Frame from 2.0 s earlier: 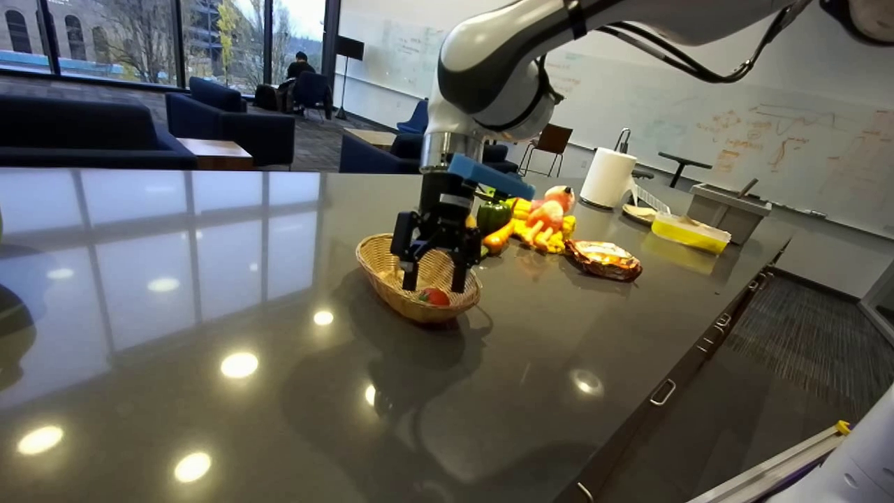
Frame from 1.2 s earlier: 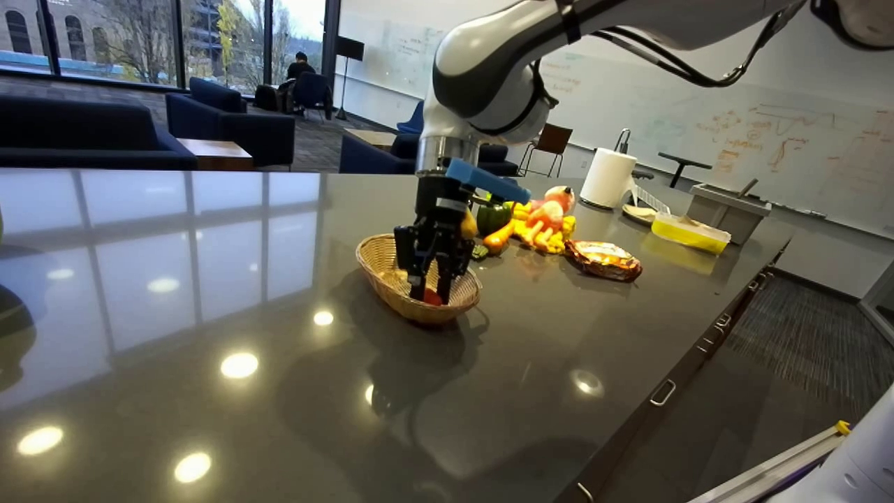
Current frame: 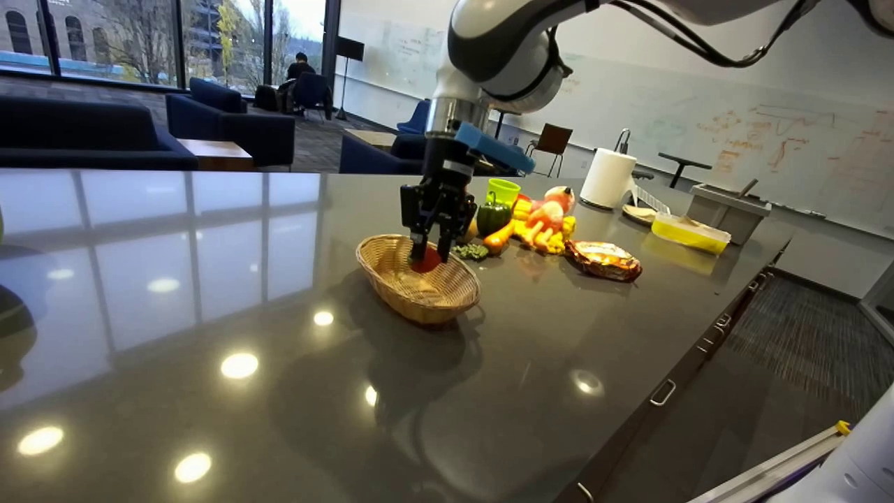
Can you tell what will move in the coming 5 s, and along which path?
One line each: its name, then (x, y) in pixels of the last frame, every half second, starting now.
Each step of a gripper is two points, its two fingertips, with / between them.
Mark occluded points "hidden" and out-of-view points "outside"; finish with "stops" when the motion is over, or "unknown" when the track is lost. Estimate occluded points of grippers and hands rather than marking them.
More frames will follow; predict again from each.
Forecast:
small red strawberry: (426, 258) (454, 232) (481, 226) (498, 236) (513, 245) (519, 254) stops
gripper: (439, 262)/(418, 260) (465, 232)/(447, 231) (488, 226)/(473, 227) (510, 238)/(495, 240) (524, 247)/(510, 249) (528, 257)/(514, 259) (533, 255)/(513, 258) (535, 240)/(508, 243) (527, 215)/(501, 220) (520, 201)/(494, 205) (512, 197)/(487, 202)

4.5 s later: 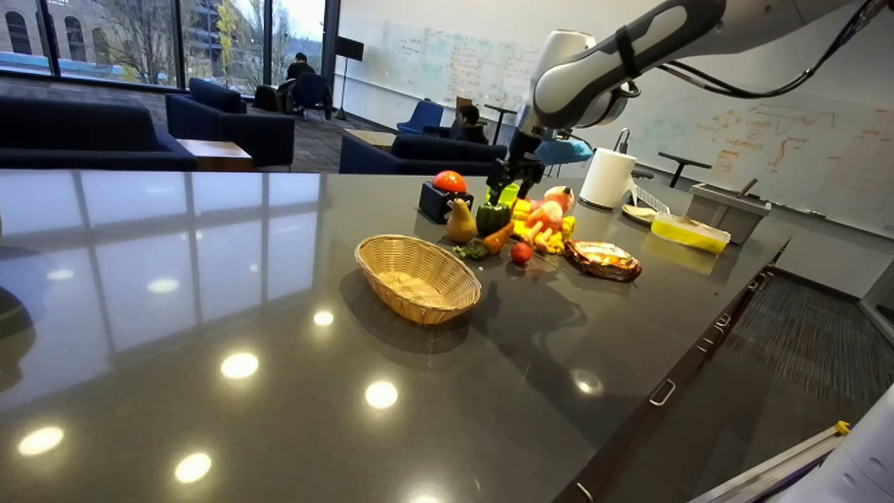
green bell pepper: (493, 219) (493, 219) (493, 219) (493, 219) (492, 218) (487, 212) (486, 195) (479, 190) (462, 201) (441, 215) (417, 227)
gripper: (519, 200)/(494, 205) (512, 197)/(487, 202) (506, 199)/(483, 204) (495, 201)/(482, 204) (488, 203)/(486, 203) (483, 198)/(481, 199) (485, 175)/(483, 176) (475, 170)/(473, 171) (456, 182)/(453, 183) (436, 190)/(433, 191) (411, 201)/(408, 202)

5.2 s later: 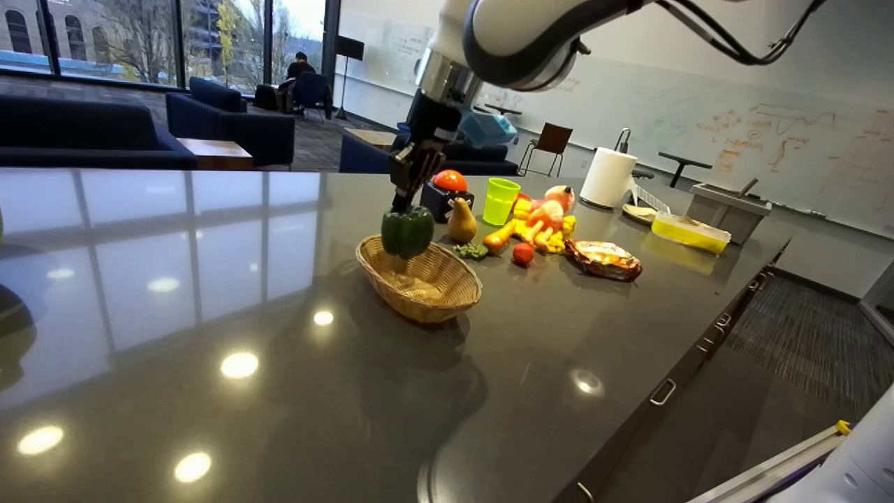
green bell pepper: (407, 232) (400, 242) (394, 253) stops
gripper: (402, 206)/(399, 207) (389, 224)/(385, 226) (401, 219)/(382, 224) (420, 199)/(395, 204) (444, 189)/(421, 194) (466, 194)/(446, 204) (469, 201)/(450, 213) stops

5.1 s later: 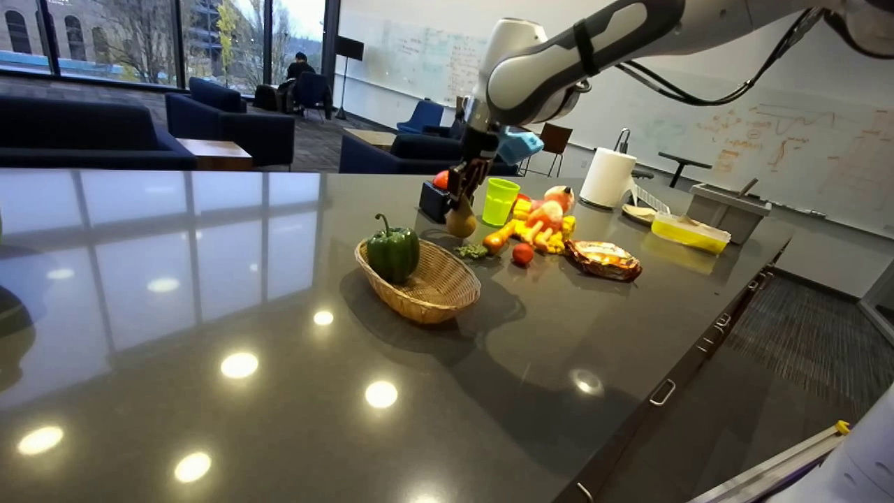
yellow-brown pear: (461, 217) (460, 218) (454, 213) (447, 213) (439, 218) (428, 236) (417, 264) (411, 279) stops
gripper: (464, 203)/(454, 209) (463, 204)/(451, 209) (459, 198)/(446, 201) (454, 194)/(439, 197) (447, 202)/(430, 202) (444, 211)/(428, 211) (449, 225)/(434, 225) (463, 222)/(441, 220) (481, 219)/(452, 216) (498, 224)/(463, 219) (504, 227)/(467, 219)

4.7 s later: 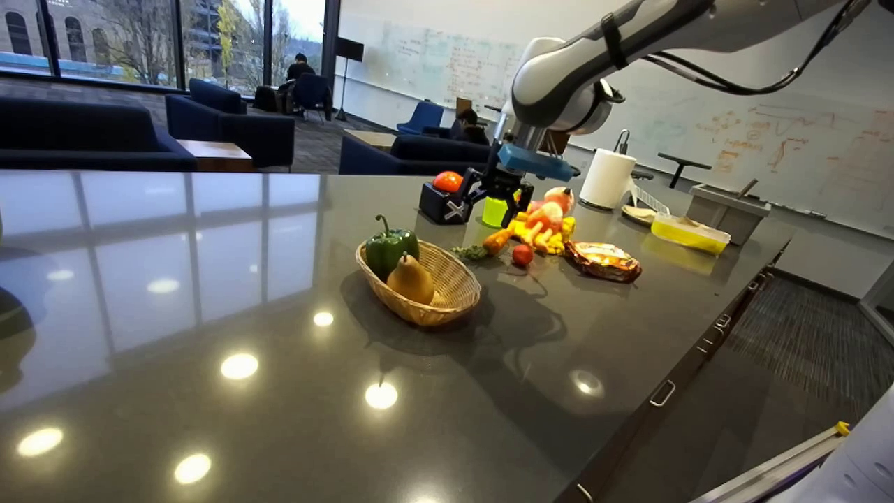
carrot with green leaves: (493, 240) (493, 240) (493, 240) (493, 240) (493, 240) (493, 240) (491, 241) (486, 239) (478, 234) (469, 227) (462, 222)
gripper: (502, 227)/(466, 221) (505, 226)/(468, 216) (507, 231)/(470, 221) (509, 241)/(472, 231) (508, 242)/(472, 232) (509, 239)/(473, 229) (507, 243)/(471, 234) (494, 246)/(476, 242) (485, 236)/(469, 233) (474, 224)/(457, 222) (466, 226)/(447, 225)

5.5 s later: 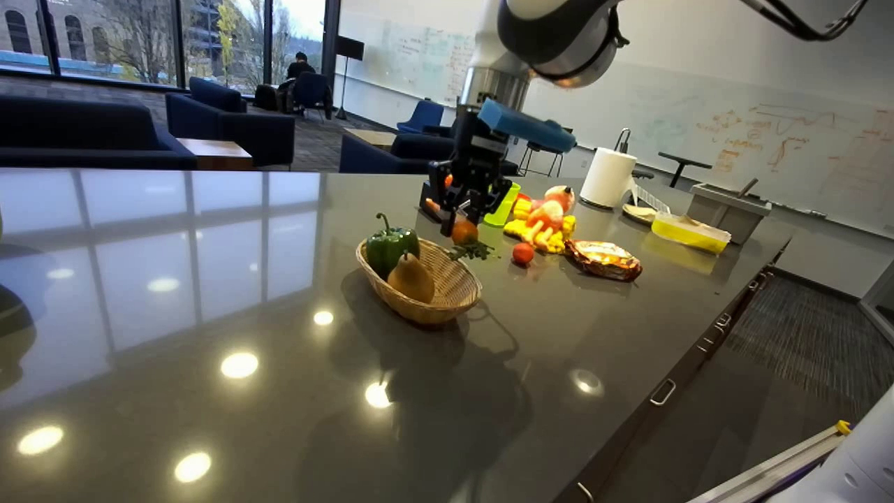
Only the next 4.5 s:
carrot with green leaves: (462, 232) (464, 251) (468, 270) (472, 288) (467, 282) (452, 287) stops
gripper: (466, 238)/(446, 235) (468, 254)/(448, 251) (475, 279)/(455, 277) (478, 297)/(459, 297) (472, 290)/(454, 290) (462, 275)/(442, 276) (474, 257)/(436, 256) (498, 243)/(461, 241) (524, 240)/(486, 236) (538, 241)/(499, 236)

